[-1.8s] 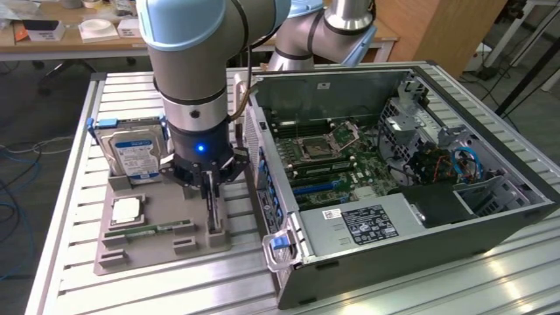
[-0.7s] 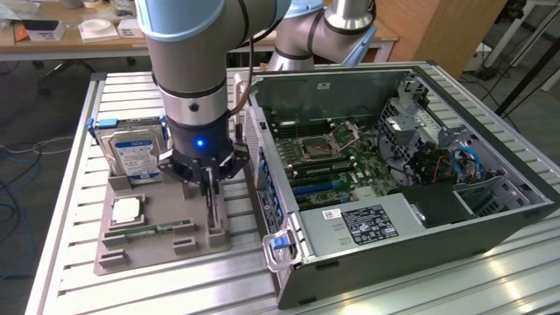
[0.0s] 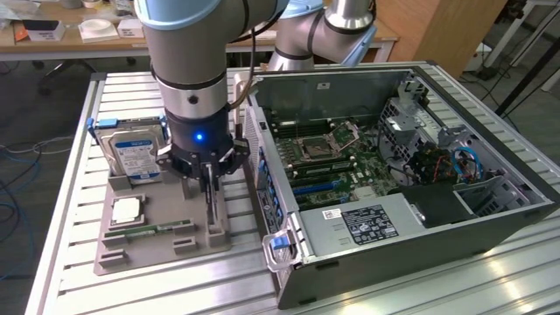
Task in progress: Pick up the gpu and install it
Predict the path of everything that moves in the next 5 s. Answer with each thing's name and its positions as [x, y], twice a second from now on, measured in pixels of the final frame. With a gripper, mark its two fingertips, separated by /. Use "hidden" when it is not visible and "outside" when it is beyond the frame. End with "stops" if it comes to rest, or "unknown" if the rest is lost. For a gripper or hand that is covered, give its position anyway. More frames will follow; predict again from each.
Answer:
black graphics card: [210, 188] [210, 185] [209, 184] [209, 183] [209, 183] [209, 180] [208, 176] [208, 172] [207, 169] stops
gripper: [213, 184]/[203, 185] [213, 181]/[202, 182] [212, 179]/[202, 179] [212, 179]/[202, 179] [212, 179]/[202, 179] [212, 177]/[202, 178] [212, 173]/[201, 174] [212, 168]/[201, 168] [211, 164]/[200, 165] stops

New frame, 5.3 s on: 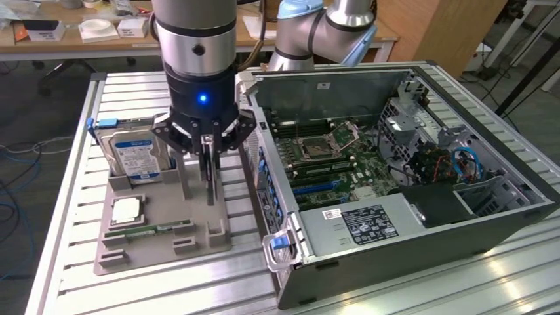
black graphics card: [210, 165] [209, 163] [209, 159] [209, 154] [208, 149] [207, 145] [207, 141] [207, 135] [206, 130] [206, 124] [205, 121]
gripper: [214, 163]/[203, 163] [213, 160]/[202, 160] [213, 156]/[202, 156] [213, 151]/[201, 152] [212, 146]/[201, 147] [212, 143]/[200, 144] [212, 140]/[200, 140] [211, 135]/[199, 136] [211, 131]/[199, 131] [211, 125]/[198, 125] [210, 120]/[198, 121]

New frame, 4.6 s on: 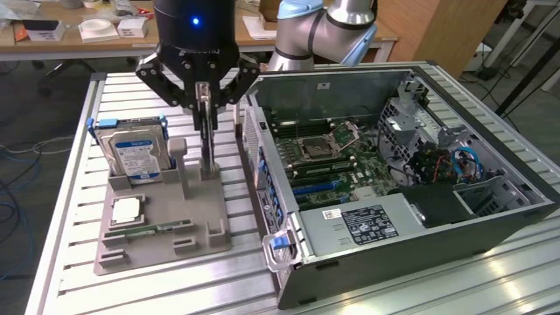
black graphics card: [206, 123] [205, 120] [205, 117] [205, 117] [207, 117] [211, 117] [215, 116] [220, 116] [225, 115] [230, 115] [234, 114]
gripper: [211, 124]/[198, 124] [210, 119]/[197, 120] [210, 117]/[197, 117] [210, 117]/[197, 117] [212, 117]/[199, 117] [216, 117]/[203, 117] [220, 116]/[207, 117] [224, 116]/[212, 116] [229, 115]/[216, 116] [233, 115]/[220, 115] [236, 115]/[224, 115]

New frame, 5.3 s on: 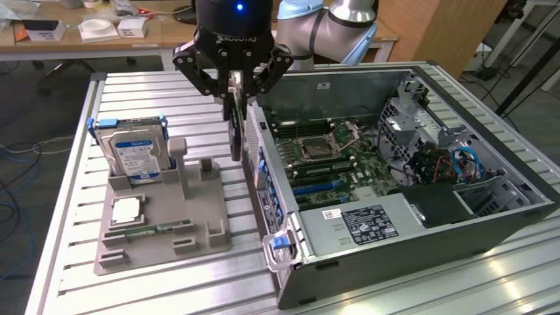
black graphics card: [236, 114] [240, 113] [244, 113] [249, 113] [254, 112] [259, 112] [265, 112] [270, 111] [274, 111] [278, 110] [283, 109]
gripper: [238, 115]/[226, 115] [242, 114]/[230, 115] [245, 114]/[233, 114] [249, 114]/[237, 114] [254, 113]/[242, 113] [260, 113]/[248, 113] [267, 112]/[256, 112] [273, 112]/[261, 112] [277, 111]/[265, 111] [281, 111]/[269, 111] [285, 110]/[274, 111]

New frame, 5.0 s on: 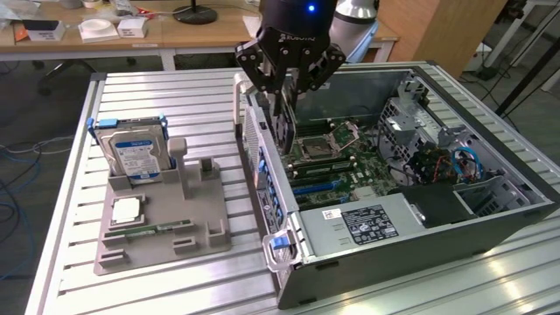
black graphics card: [283, 109] [287, 109] [291, 108] [295, 108] [299, 108] [302, 107] [306, 107] [309, 107] [313, 107] [316, 106] [320, 106]
gripper: [285, 110]/[274, 111] [289, 110]/[278, 110] [293, 110]/[282, 110] [297, 109]/[286, 110] [301, 109]/[290, 109] [304, 109]/[294, 109] [308, 108]/[297, 109] [311, 108]/[300, 108] [315, 108]/[304, 108] [318, 108]/[308, 108] [322, 107]/[311, 107]

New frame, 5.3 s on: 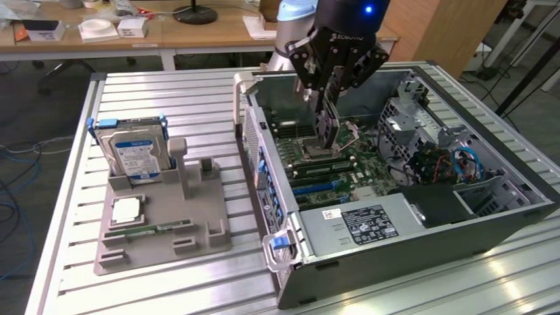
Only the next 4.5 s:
black graphics card: [322, 106] [333, 105] [343, 104] [349, 103] [355, 103] [360, 103] [364, 102] stops
gripper: [324, 107]/[314, 107] [328, 107]/[318, 107] [345, 105]/[335, 105] [350, 105]/[340, 105] [355, 104]/[345, 104] [360, 104]/[350, 104] [365, 104]/[355, 104] stops

